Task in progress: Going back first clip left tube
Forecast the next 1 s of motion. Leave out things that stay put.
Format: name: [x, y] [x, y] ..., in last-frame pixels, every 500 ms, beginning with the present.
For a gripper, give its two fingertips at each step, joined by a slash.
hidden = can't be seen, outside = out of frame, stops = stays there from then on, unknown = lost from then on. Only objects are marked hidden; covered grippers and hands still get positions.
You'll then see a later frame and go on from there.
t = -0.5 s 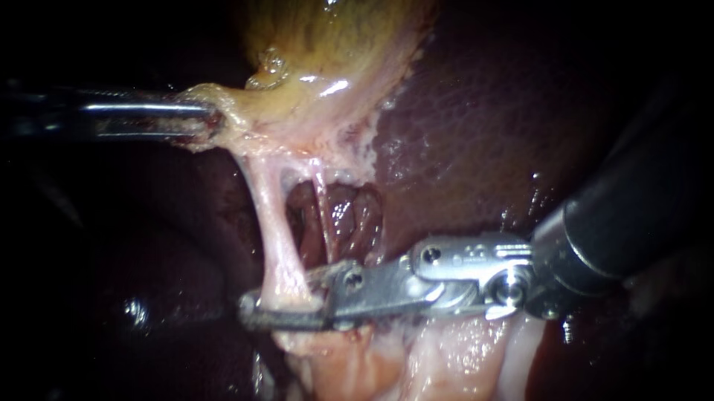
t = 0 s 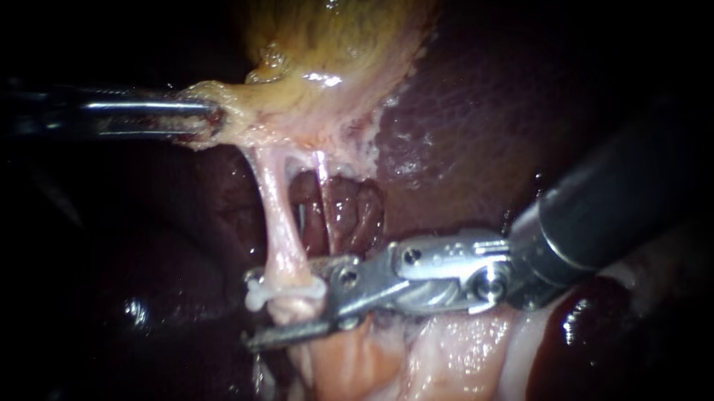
white surgical clip: [284, 291] [293, 274] [293, 274]
right gripper: [250, 278]/[247, 343] [312, 202]/[303, 272] [415, 203]/[416, 273]

